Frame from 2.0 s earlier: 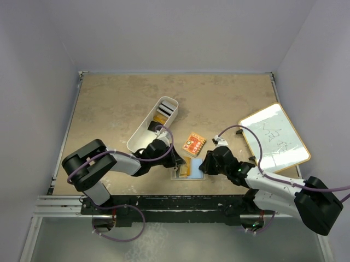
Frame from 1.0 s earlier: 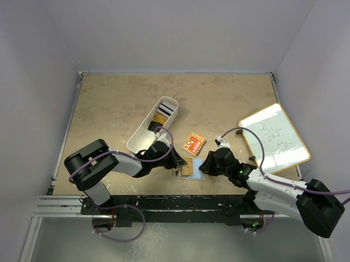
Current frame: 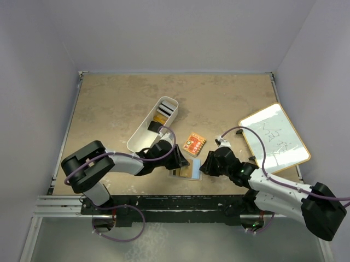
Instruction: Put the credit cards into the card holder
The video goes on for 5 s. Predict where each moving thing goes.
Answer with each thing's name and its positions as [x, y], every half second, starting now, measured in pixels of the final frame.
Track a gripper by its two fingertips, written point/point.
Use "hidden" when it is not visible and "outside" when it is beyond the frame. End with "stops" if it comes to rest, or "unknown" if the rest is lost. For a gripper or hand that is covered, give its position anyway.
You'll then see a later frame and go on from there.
clear card holder with blue sleeves: [185, 169] [178, 167] [177, 167] [177, 167] [178, 168] [180, 168] [180, 168] [181, 168] stops
gold card with dark stripe: [186, 169] [179, 167] [179, 167] [180, 167] [183, 167] [187, 168] [187, 168] [187, 167] [186, 167] [183, 167] [182, 167]
robot's left gripper: [184, 164]/[188, 163] [176, 162]/[184, 160] [172, 158]/[180, 156] [171, 160]/[180, 158] [177, 162]/[185, 159] [182, 163]/[188, 160] [170, 158]/[173, 158] [161, 163]/[164, 162] [165, 162]/[168, 162] stops
robot's right gripper: [200, 168]/[203, 169] [199, 167]/[202, 167] [196, 166]/[199, 166] [191, 167]/[194, 167] [192, 167]/[194, 168] [194, 166]/[197, 166] [192, 164]/[197, 164] [188, 165]/[193, 165] [186, 164]/[190, 165] [183, 164]/[188, 164] [182, 164]/[186, 164]

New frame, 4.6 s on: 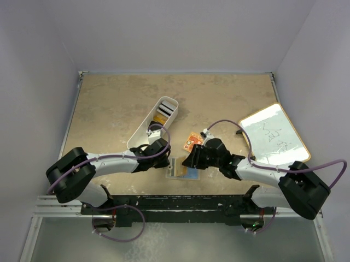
robot's left gripper: [166, 162]/[169, 162] [167, 163]/[169, 162] [168, 164]/[170, 163] [167, 164]/[170, 164] [169, 158]/[171, 157] [177, 161]/[177, 160] [178, 163]/[178, 163] [181, 164]/[182, 163] [183, 165]/[183, 165] [183, 165]/[183, 165] [176, 162]/[177, 161]

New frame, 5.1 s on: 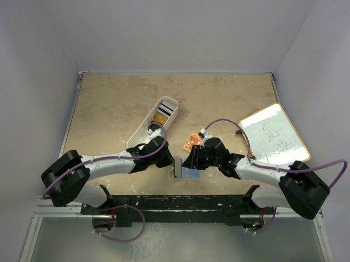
robot's left gripper: [174, 161]/[175, 161] [168, 160]/[170, 160] [160, 151]/[168, 149] [132, 138]/[142, 133] [125, 148]/[133, 142] [128, 149]/[135, 143] [129, 152]/[135, 147] stops
robot's right gripper: [183, 165]/[187, 165] [187, 165]/[192, 165] [191, 157]/[196, 156] [171, 128]/[178, 125] [156, 114]/[164, 107] [163, 117]/[170, 108] [167, 110]/[170, 106] [167, 109]/[169, 107] [167, 109]/[169, 106] [167, 108]/[170, 105] [167, 105]/[168, 103]

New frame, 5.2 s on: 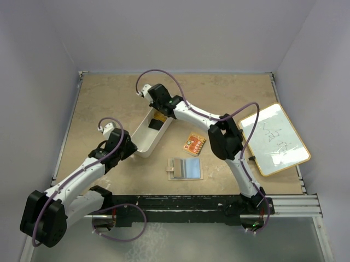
gold credit card: hidden hidden [184, 116] [189, 144] [191, 165] [191, 167] [190, 169] stops
robot's left gripper: [129, 151]/[135, 146] [129, 147]/[135, 143] [142, 143]/[145, 141] [168, 152]/[168, 152] [171, 166]/[173, 166] [167, 173]/[169, 173] [161, 165]/[163, 165] [163, 171]/[172, 172] [159, 168]/[165, 168] [157, 166]/[160, 166] [168, 159]/[174, 159]
robot's right gripper: [167, 105]/[167, 104] [172, 100]/[172, 100] [185, 116]/[185, 116] [192, 155]/[192, 155] [192, 166]/[192, 166] [192, 168]/[192, 168] stops

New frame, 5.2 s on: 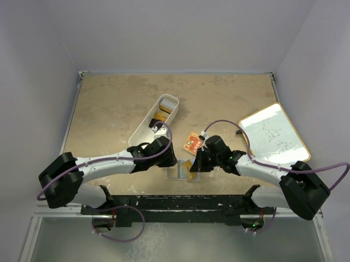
robot's left gripper: [172, 161]/[176, 161] [164, 163]/[167, 163] [164, 165]/[166, 165] [166, 165]/[168, 165] stops

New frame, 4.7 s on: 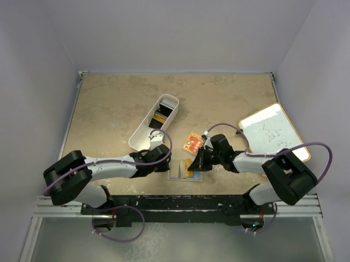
robot's left gripper: [168, 166]/[169, 166] [169, 167]/[170, 167] [171, 169]/[172, 169] [171, 169]/[172, 169] [171, 169]/[172, 169] [170, 169]/[171, 169] [160, 154]/[168, 153] [134, 141]/[143, 136] [132, 145]/[140, 141] [134, 145]/[141, 141] [133, 148]/[140, 144]
robot's right gripper: [189, 169]/[189, 169] [187, 168]/[188, 168] [191, 166]/[195, 167] [189, 165]/[192, 166] [186, 168]/[187, 168] [185, 168]/[188, 169] [187, 155]/[193, 155] [172, 119]/[180, 116] [162, 104]/[170, 98] [164, 109]/[169, 103] [166, 108]/[170, 103]

